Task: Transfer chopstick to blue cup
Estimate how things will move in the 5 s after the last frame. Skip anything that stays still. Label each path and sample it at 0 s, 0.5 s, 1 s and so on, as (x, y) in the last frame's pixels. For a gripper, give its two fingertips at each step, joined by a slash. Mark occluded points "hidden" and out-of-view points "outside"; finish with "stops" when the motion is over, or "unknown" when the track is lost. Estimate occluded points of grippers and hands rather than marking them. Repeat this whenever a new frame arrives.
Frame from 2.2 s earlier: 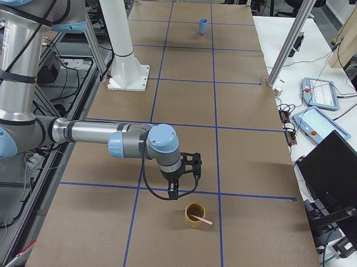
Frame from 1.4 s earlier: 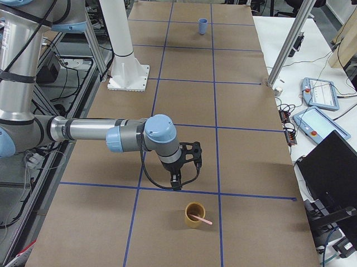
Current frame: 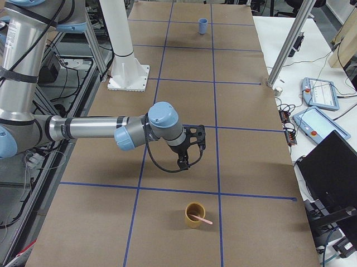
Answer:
blue cup: (203, 26) (203, 26) (203, 26) (204, 28) (207, 35) (211, 42) (205, 52) (196, 64) (188, 73) stops
robot's left gripper: (201, 8)/(200, 12) (201, 13)/(201, 18) (203, 17)/(202, 21) (200, 25)/(199, 27) (203, 28)/(203, 28) (211, 33)/(211, 34) (201, 58)/(202, 59) (190, 72)/(190, 72) (188, 70)/(188, 71) (188, 66)/(188, 71) (200, 43)/(199, 49)
robot's right gripper: (189, 146)/(188, 165) (189, 146)/(188, 164) (189, 146)/(189, 164) (189, 147)/(188, 164) (189, 146)/(189, 164) (189, 147)/(189, 165) (189, 149)/(188, 167) (188, 150)/(187, 168) (188, 151)/(187, 169) (189, 150)/(187, 169) (191, 154)/(190, 173)

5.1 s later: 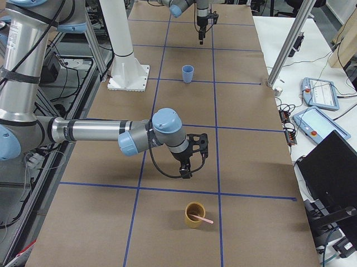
pink chopstick: (200, 219) (200, 219) (200, 219) (200, 219) (201, 219) (201, 219) (206, 209) (211, 199) (216, 171) (220, 124) (225, 77)
robot's left gripper: (205, 35)/(203, 41) (217, 5)/(212, 11) outside/(209, 2) outside/(208, 1) outside/(208, 1) outside/(208, 1) outside/(208, 1) outside/(208, 1) outside outside outside
robot's right gripper: (191, 159)/(190, 179) (190, 185)/(185, 206) (204, 210)/(194, 231) (213, 207)/(203, 227) (213, 213)/(204, 228) (212, 219)/(210, 222) (217, 213)/(216, 215) (219, 205)/(218, 207) (235, 171)/(234, 173) (243, 108)/(242, 110) (230, 70)/(229, 71)

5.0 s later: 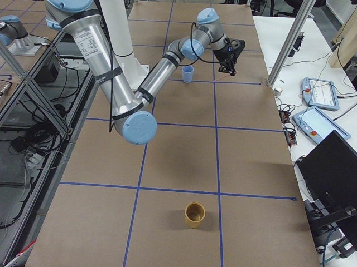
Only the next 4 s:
pink chopstick: (225, 76) (206, 67) (197, 64) (193, 64) (193, 67) (192, 69) hidden hidden (192, 70)
robot's right gripper: (229, 69)/(228, 71) (210, 60)/(210, 61) (202, 60)/(201, 61) (199, 60)/(199, 61) (199, 61)/(198, 62) (202, 54)/(196, 60) (216, 52)/(211, 61) (232, 88)/(233, 99) (213, 140)/(216, 157)

